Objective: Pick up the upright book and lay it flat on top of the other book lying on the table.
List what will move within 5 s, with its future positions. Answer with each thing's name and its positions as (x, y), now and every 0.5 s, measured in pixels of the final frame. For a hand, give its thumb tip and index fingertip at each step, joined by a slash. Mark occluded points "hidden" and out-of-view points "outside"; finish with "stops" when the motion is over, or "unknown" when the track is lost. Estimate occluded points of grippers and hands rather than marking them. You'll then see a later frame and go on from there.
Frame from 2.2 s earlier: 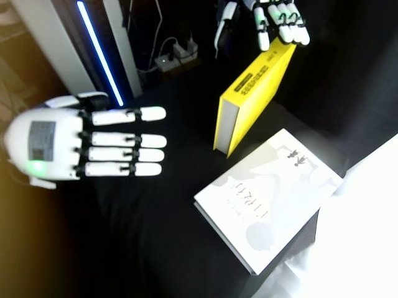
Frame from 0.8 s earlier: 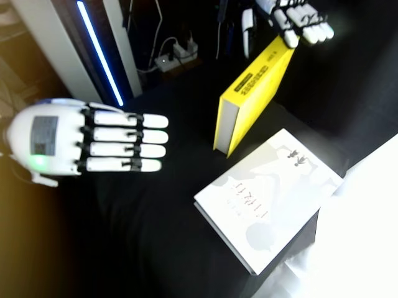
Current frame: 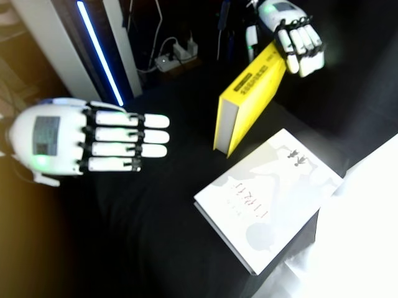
yellow book: (252, 95) (253, 94) (248, 92) (237, 88) (228, 89) (221, 92) (214, 94) (211, 94) (206, 95) (204, 103) (205, 108)
left robot hand: (126, 112)/(169, 121) (126, 113)/(169, 123) (119, 112)/(168, 119) (121, 110)/(171, 108) (135, 109)/(185, 101) (150, 111)/(204, 96) (163, 113)/(215, 95) (165, 115)/(194, 106) (155, 106)/(185, 97) (145, 107)/(175, 99) (139, 108)/(172, 101)
right robot hand: (252, 63)/(294, 72) (251, 62)/(282, 70) (245, 55)/(270, 65) (238, 46)/(261, 56) (232, 45)/(252, 56) (226, 47)/(243, 62) (221, 50)/(235, 67) (218, 51)/(232, 68) (210, 37)/(241, 25) (219, 42)/(261, 31) (223, 43)/(269, 30)

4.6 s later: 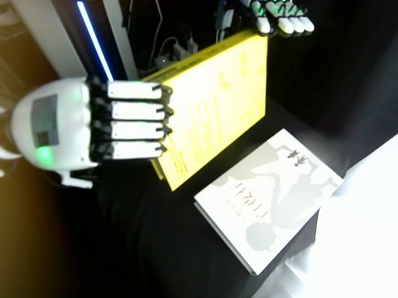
yellow book: (203, 105) (206, 108) (215, 122) (234, 147) (246, 151) (248, 147) (249, 147) (247, 149) (243, 146) stops
left robot hand: (143, 107)/(173, 99) (138, 108)/(172, 102) (140, 116)/(177, 109) (155, 131)/(193, 124) (183, 138)/(214, 131) (195, 141)/(228, 136) (201, 149)/(235, 147) (198, 155)/(231, 155) (193, 150)/(225, 149) (191, 152)/(223, 150) (195, 152)/(227, 151)
right robot hand: (221, 43)/(265, 32) (223, 43)/(270, 29) (234, 47)/(268, 38) (253, 56)/(257, 59) stops

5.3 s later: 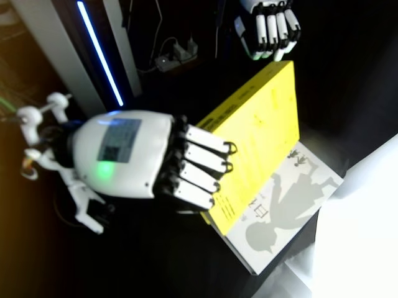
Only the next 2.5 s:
yellow book: (244, 147) (254, 154) (259, 158) (256, 159) (245, 169) (243, 172)
left robot hand: (198, 153)/(230, 151) (209, 163)/(243, 164) (214, 169)/(249, 171) (209, 169)/(245, 171) (197, 173)/(244, 181) (174, 135)/(231, 147)

